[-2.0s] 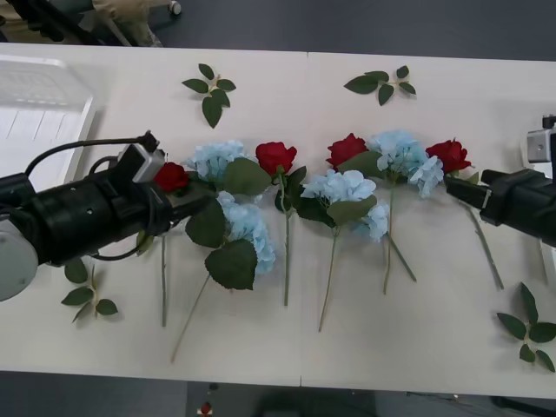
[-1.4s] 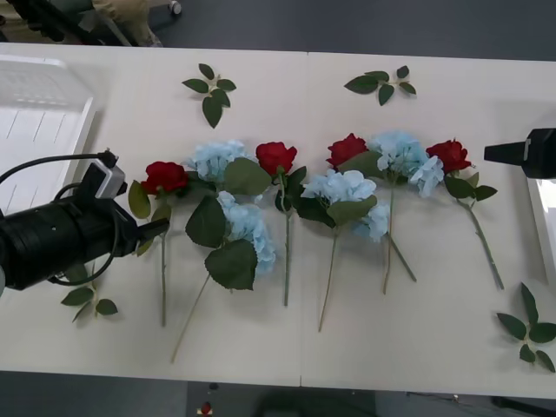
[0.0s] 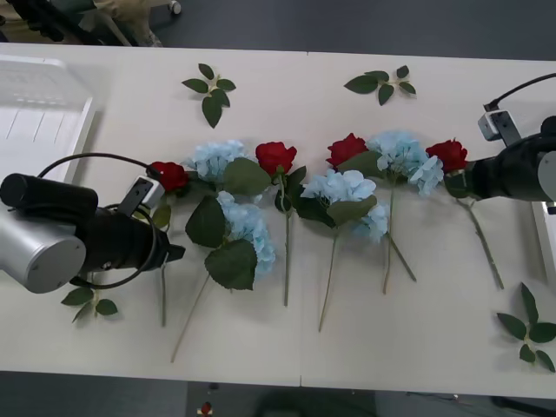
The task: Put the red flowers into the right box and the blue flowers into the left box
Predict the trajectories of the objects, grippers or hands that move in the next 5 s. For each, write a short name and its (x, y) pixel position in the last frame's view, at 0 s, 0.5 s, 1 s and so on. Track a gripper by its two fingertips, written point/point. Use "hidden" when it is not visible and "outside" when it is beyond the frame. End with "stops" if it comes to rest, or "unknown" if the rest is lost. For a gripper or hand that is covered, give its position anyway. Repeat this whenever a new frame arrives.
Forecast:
red rose: (162, 219) (160, 219) (156, 219) (151, 218) (151, 218) (158, 217) (136, 195) (143, 120) (186, 73) (245, 54) (274, 80)
red rose: (464, 195) (464, 195) (464, 195) (464, 195) (464, 195) (472, 193) (473, 180) (538, 129) hidden hidden hidden
robot's left gripper: (180, 251)/(141, 231) (186, 252)/(147, 236) (186, 255)/(148, 238) (183, 257)/(146, 239) (173, 254)/(152, 244) (159, 248)/(159, 248) (133, 231)/(133, 231) (138, 162)/(138, 162) (188, 121)/(187, 121) (249, 102)/(249, 101) (271, 121)/(271, 121)
robot's right gripper: (455, 182)/(497, 172) (460, 186)/(502, 174) (455, 198)/(496, 186) (451, 203)/(490, 189) (448, 192)/(483, 181) (467, 187)/(468, 187) (463, 181)/(464, 181) (535, 142)/(535, 142) outside outside outside

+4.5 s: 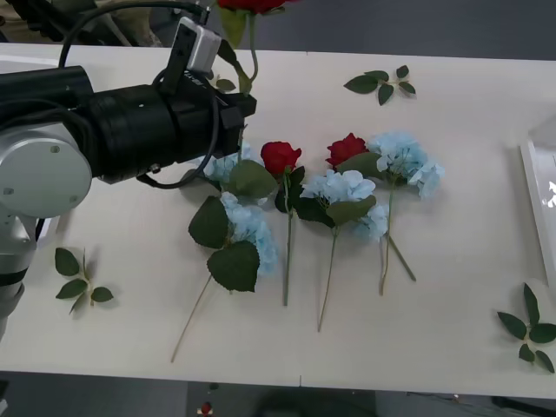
red rose: (245, 54) (274, 80) (306, 71) (324, 85) (344, 93) stops
robot's left gripper: (249, 102)/(249, 101) (271, 121)/(271, 121) (305, 116)/(305, 115) (322, 138)/(321, 138) (340, 143)/(340, 142) stops
robot's right gripper: outside outside outside outside (546, 138)/outside (540, 135)/outside (480, 173)/(514, 144) (421, 199)/(454, 170) (393, 210)/(421, 192) (355, 197)/(383, 178) (306, 188)/(333, 169)

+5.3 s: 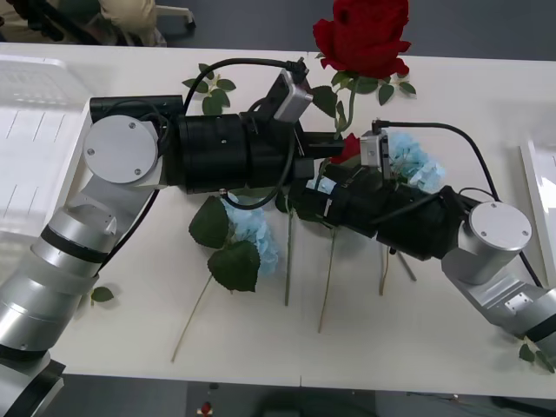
red rose: (347, 93) (344, 94) (344, 93) (360, 82) (382, 67) (449, 43) (524, 28) hidden hidden hidden hidden
robot's left gripper: (342, 143)/(342, 142) (342, 143)/(342, 142) (342, 143)/(341, 142) (352, 166)/(332, 121) (353, 170)/(330, 119) (303, 147)/(283, 100) (228, 205)/(215, 175) (220, 232)/(205, 214) (220, 187)/(198, 194) (210, 227)/(184, 220) (209, 265)/(186, 238)
robot's right gripper: (291, 187)/(318, 167) (303, 178)/(306, 176) (304, 177)/(305, 177) (304, 169)/(305, 168) (317, 161)/(317, 160) (384, 139)/(385, 139) (487, 141)/(487, 141) outside outside outside outside

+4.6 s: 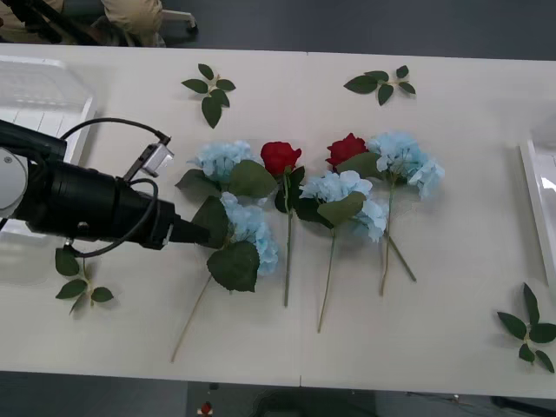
blue hydrangea: (229, 254) (229, 254) (229, 254) (229, 254) (229, 254) (230, 254) (232, 260) (224, 247) (153, 170) (2, 129) (0, 139)
robot's left gripper: (206, 235)/(181, 222) (211, 269)/(188, 240) (213, 279)/(192, 248) (214, 293)/(194, 258) (224, 296)/(203, 262) (219, 292)/(203, 260) (210, 274)/(210, 274) (209, 273)/(209, 273) (125, 196)/(125, 196) outside outside
robot's right gripper: outside outside outside outside (496, 196)/(544, 210) (415, 176)/(458, 190) (380, 194)/(427, 202) (382, 193)/(426, 205) (378, 181)/(420, 195) (372, 182)/(414, 194) (377, 185)/(419, 197)

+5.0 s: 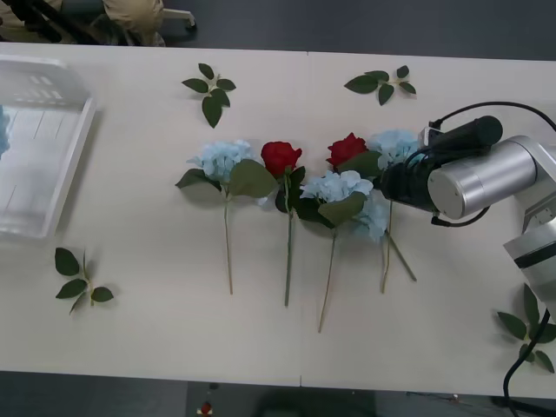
blue hydrangea: (0, 139) (2, 161) (2, 161) (2, 161) (2, 161) (2, 161) (2, 161) (2, 161) hidden (2, 161) (2, 161)
blue hydrangea: (394, 181) (394, 181) (394, 181) (392, 180) (425, 153) (458, 125) (445, 97) (369, 95) (328, 93) (303, 87) (290, 81)
robot's left gripper: outside outside outside (132, 181)/(97, 163) (220, 191)/(184, 178) (256, 202)/(216, 200) (251, 208)/(209, 209) (267, 198)/(226, 189) (249, 208)/(230, 173) (256, 212)/(245, 181) (282, 210)/(274, 195)
robot's right gripper: (377, 185)/(419, 197) (373, 185)/(415, 196) (378, 192)/(395, 196) (387, 194)/(387, 194) (406, 161)/(406, 161) (456, 143)/(456, 143) (424, 123)/(425, 123) (348, 126)/(348, 126) (305, 123)/(305, 123) (287, 115)/(287, 115) (272, 110)/(272, 110)

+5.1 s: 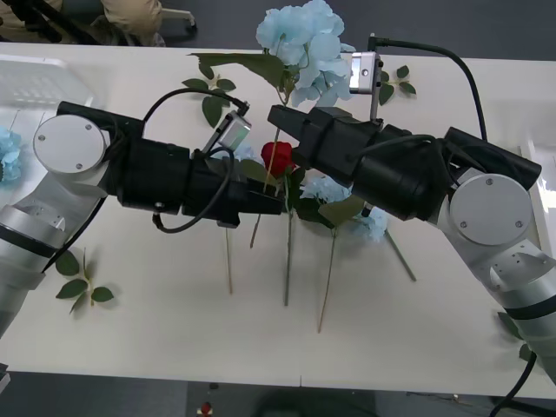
blue hydrangea: (288, 80) (288, 79) (286, 75) (186, 78) (85, 81) (43, 96) (39, 119) (34, 133) stops
robot's left gripper: (281, 204)/(276, 194) (279, 196)/(278, 196) (279, 193)/(279, 193) (245, 188)/(245, 188) (89, 168)/(89, 168) outside outside outside (29, 163)/outside (108, 137)/(85, 140) (161, 180)/(130, 170)
robot's right gripper: (272, 109)/(272, 109) (272, 109)/(272, 109) (257, 110)/(283, 107) (254, 110)/(284, 106) (326, 155)/(351, 142) (403, 158)/(433, 159) (422, 158)/(459, 160) (383, 159)/(420, 157) (351, 169)/(389, 162) (353, 178)/(391, 168) (348, 190)/(385, 179)

